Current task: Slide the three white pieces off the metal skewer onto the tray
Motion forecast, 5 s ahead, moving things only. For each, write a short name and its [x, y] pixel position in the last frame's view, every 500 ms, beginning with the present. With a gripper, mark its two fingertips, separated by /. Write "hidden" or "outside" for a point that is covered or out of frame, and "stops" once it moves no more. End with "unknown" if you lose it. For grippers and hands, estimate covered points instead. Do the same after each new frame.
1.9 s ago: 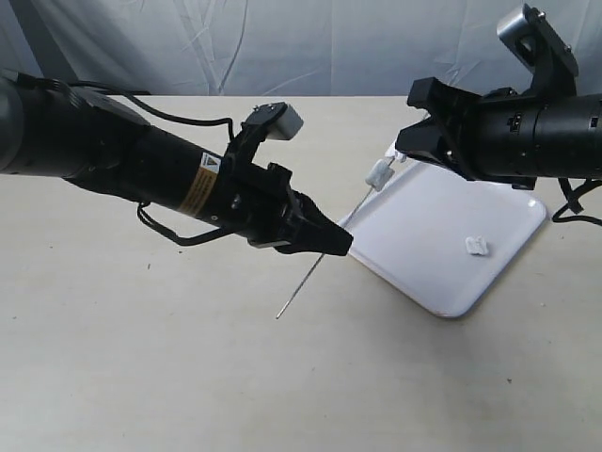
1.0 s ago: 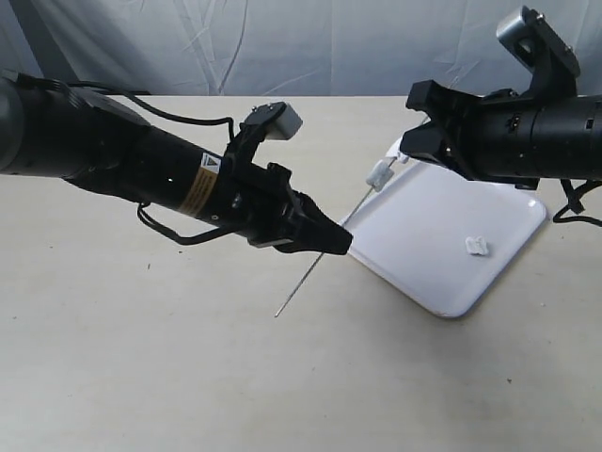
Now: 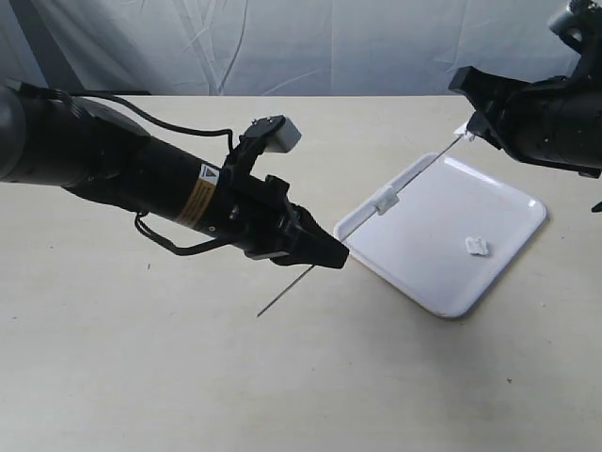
metal skewer: [365, 221] [355, 211] [344, 201] [354, 190] [365, 181] [371, 178] [368, 183] [388, 174] [382, 169] [375, 160] [372, 160]
soft white piece: [466, 132] [462, 188] [459, 244] [458, 255] stops
soft white piece: [386, 201] [374, 190] [363, 179] [369, 171] [379, 166] [389, 163] [392, 169] [400, 162] hidden hidden hidden
robot's left gripper: [345, 259]/[346, 259] [337, 255]/[338, 256] [331, 235]/[332, 236] [337, 226]/[338, 226] [351, 219]/[352, 219] [353, 212]/[354, 213] [352, 211]/[353, 212] [373, 212]/[374, 212] [362, 207]/[363, 207] [358, 203]/[359, 204] [353, 202]/[354, 202]
robot's right gripper: [480, 122]/[484, 124] [496, 138]/[500, 140] [457, 203]/[484, 217] [371, 150]/[395, 168] [371, 151]/[395, 168] [380, 151]/[405, 167] [379, 155]/[403, 172] [366, 141]/[389, 159] [365, 141]/[388, 159] [373, 145]/[386, 154] [377, 145]/[390, 154]

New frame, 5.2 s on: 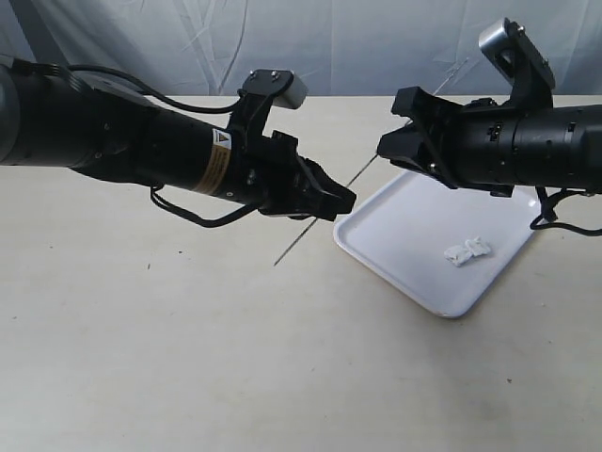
metal skewer: [372, 161] [369, 165] [364, 195] [355, 215] [353, 194] [349, 186] [377, 181] [407, 191] [428, 211] [424, 222] [391, 206]
soft white piece: hidden [400, 137] hidden hidden hidden [441, 229] stops
robot's left gripper: [354, 202]/[354, 202] [353, 205]/[354, 205] [353, 232]/[353, 232] [340, 260]/[341, 261] [333, 238]/[334, 238] [334, 211]/[334, 211] [360, 201]/[361, 201] [420, 231]/[421, 231] [423, 230]/[424, 231] [413, 227]/[427, 233] [365, 88]/[365, 88]
robot's right gripper: [378, 145]/[391, 154] [391, 148]/[392, 149] [454, 101]/[455, 102] [505, 96]/[506, 96] [465, 174]/[466, 175] [438, 216]/[462, 228] [472, 135]/[507, 153] [457, 103]/[491, 122] [439, 104]/[472, 123] [433, 103]/[463, 120] [449, 67]/[451, 68]

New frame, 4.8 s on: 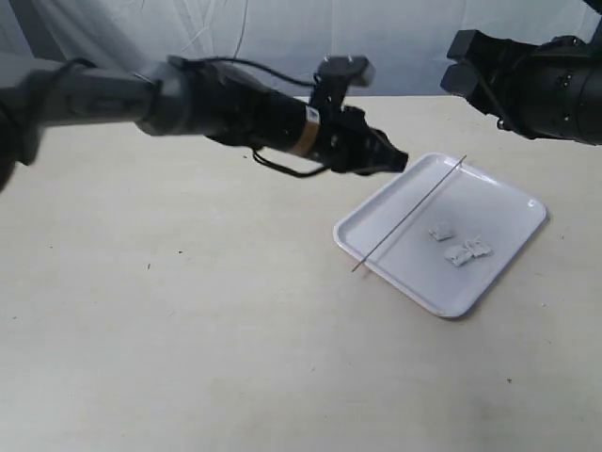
metal skewer: [409, 214] [365, 194] [349, 186] stops
robot's left gripper: [401, 161]/[405, 162] [231, 36]/[231, 36] [83, 208]/[83, 208] [98, 350]/[98, 351] [55, 251]/[55, 251] outside outside outside outside outside outside
robot's right gripper: [440, 72]/[471, 90] [487, 72]/[487, 72] [525, 112]/[525, 112] [590, 226]/[590, 226] outside outside outside outside outside outside outside

